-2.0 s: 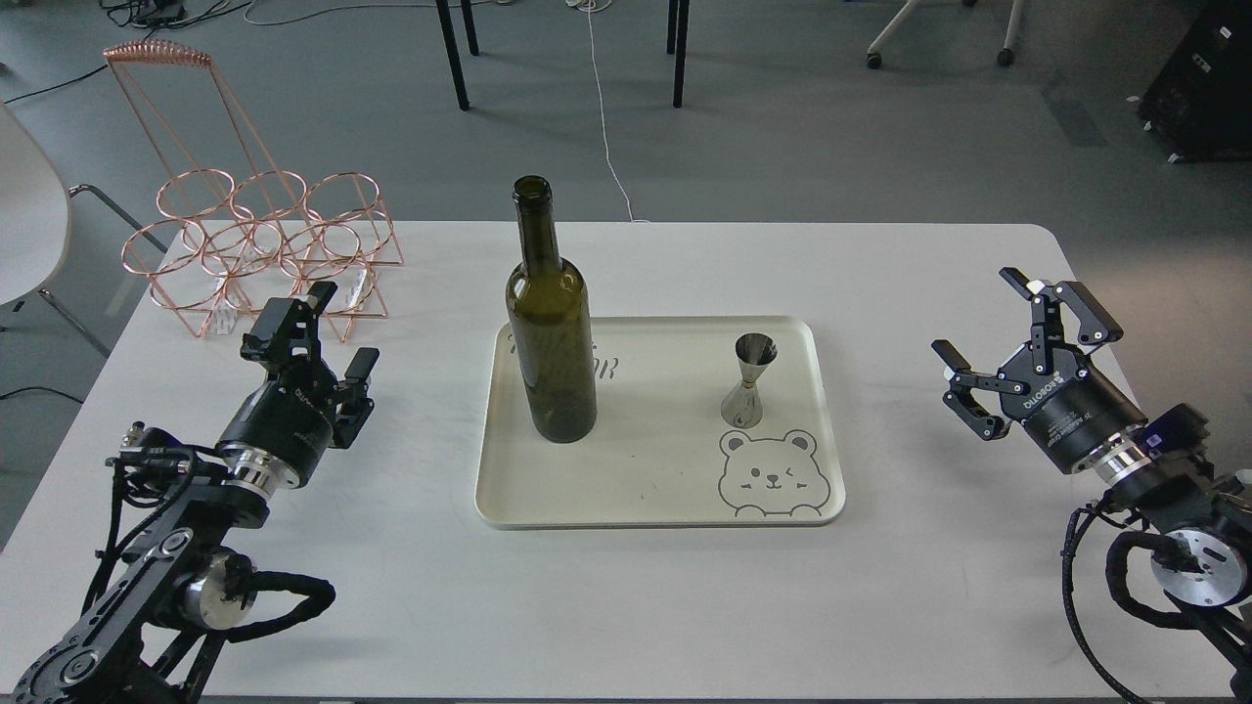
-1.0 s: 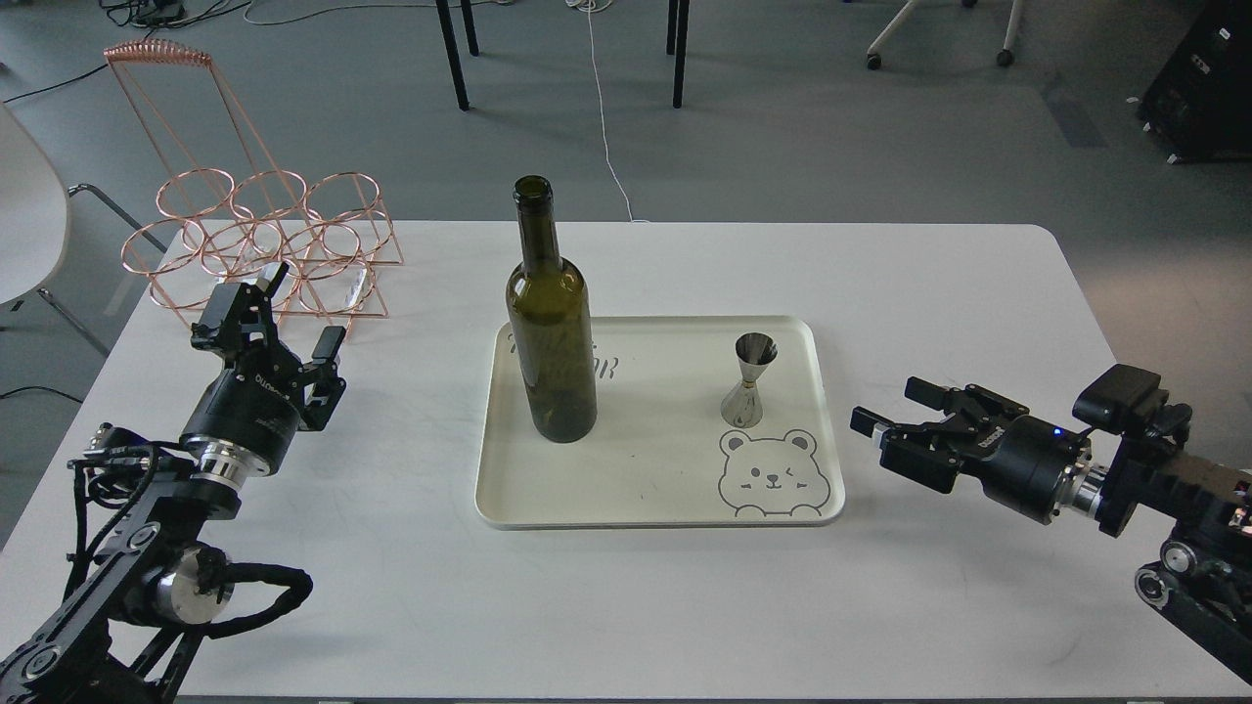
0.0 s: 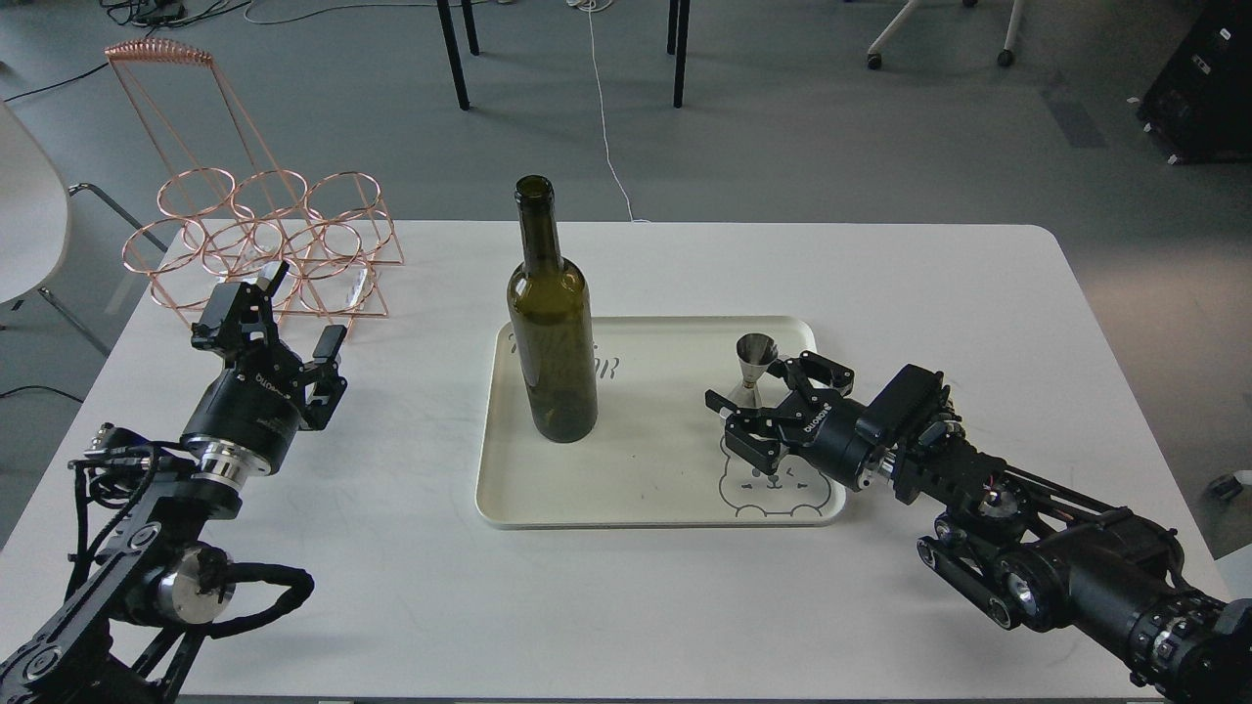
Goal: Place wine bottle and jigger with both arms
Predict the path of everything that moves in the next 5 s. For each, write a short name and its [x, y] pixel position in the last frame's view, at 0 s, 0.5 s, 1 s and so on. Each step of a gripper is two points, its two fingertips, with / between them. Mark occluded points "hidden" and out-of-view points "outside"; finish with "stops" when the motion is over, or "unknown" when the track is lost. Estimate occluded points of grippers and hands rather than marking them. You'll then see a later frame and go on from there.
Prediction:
steel jigger: [749, 379] [792, 344] [845, 309] [921, 326] [954, 355] [978, 377] stops
robot's left gripper: [276, 262]/[336, 320] [277, 262]/[336, 320] [278, 261]/[337, 319] [281, 259]/[341, 317] [280, 257]/[341, 315] [280, 255]/[340, 313] [281, 254]/[342, 312] [245, 190]/[310, 247] [419, 271]/[377, 256] [526, 269]/[473, 210] [575, 255]/[523, 198]
robot's right gripper: [709, 397]/[746, 364] [716, 383]/[725, 375] [827, 299]/[838, 292] [959, 338]/[971, 334] [952, 362]/[967, 357] [945, 369]/[1002, 355] [1024, 424]/[1088, 405] [1026, 240]/[1025, 291] [967, 210]/[908, 280] [963, 223]/[906, 293] [966, 228]/[909, 297]

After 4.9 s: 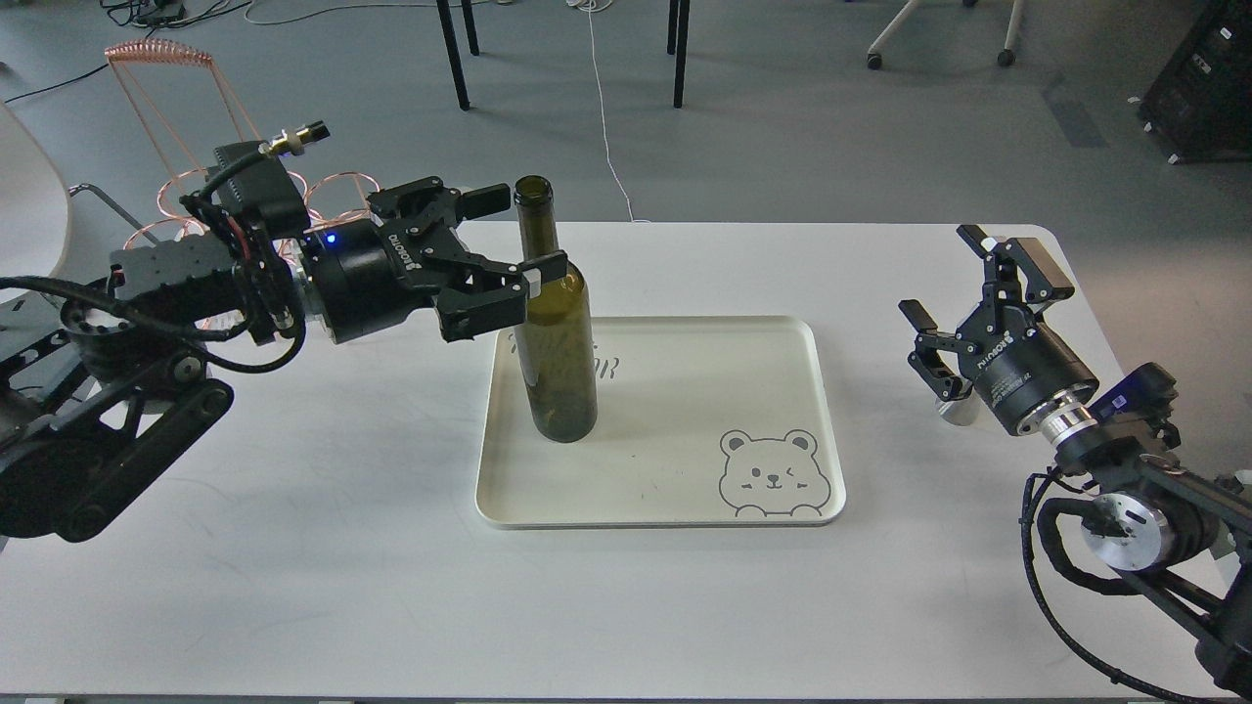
dark green wine bottle: [552, 329] [552, 329] [532, 280] [361, 138] [275, 96] [261, 122] [256, 137] [264, 147] [281, 167] [298, 193] [304, 212]
robot's left gripper: [566, 255]/[514, 197] [602, 238]/[569, 207] [584, 185]/[579, 180] outside outside outside outside outside [255, 8]/[246, 7] [287, 49]/[275, 47] [294, 82]/[274, 80]
robot's right gripper: [965, 228]/[908, 297] [970, 230]/[913, 299] [970, 234]/[914, 303] [970, 239]/[914, 306] [967, 245]/[912, 313] [967, 245]/[912, 313] [967, 245]/[912, 313] [966, 247]/[911, 314] [965, 252]/[911, 319] stops

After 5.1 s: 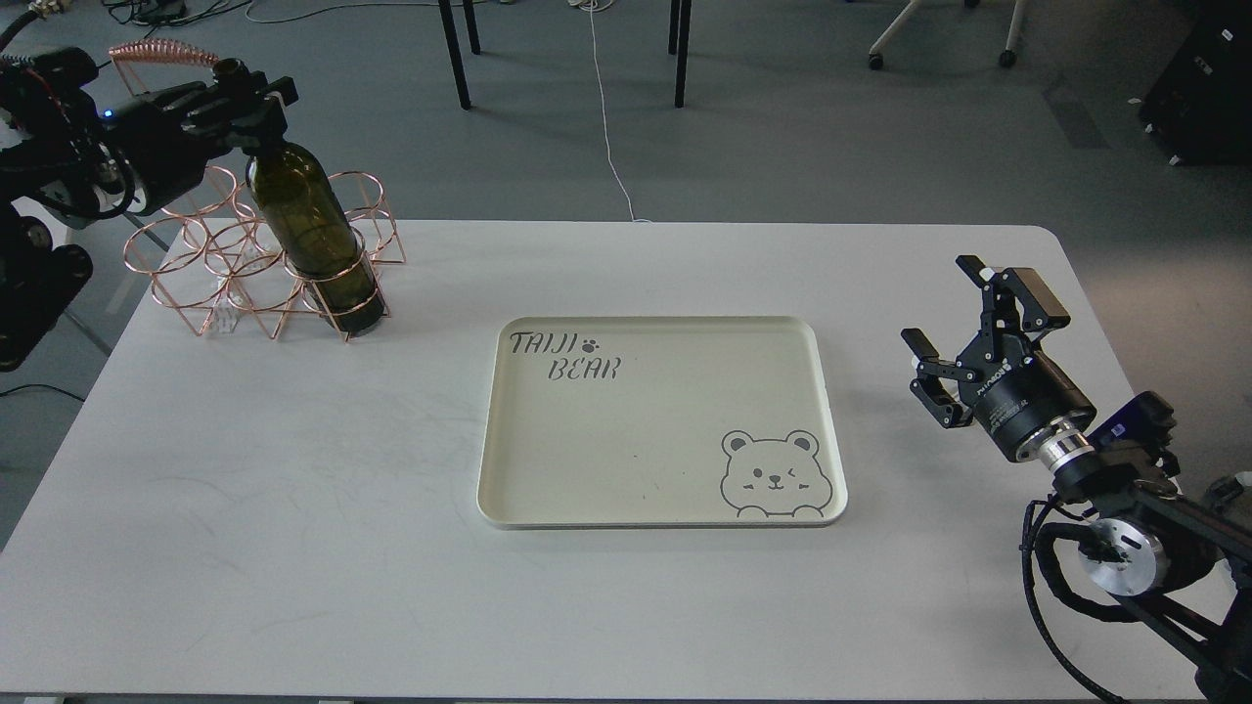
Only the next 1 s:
robot's left gripper: [296, 83]/[271, 80] [310, 86]/[240, 80] [278, 107]/[217, 111]

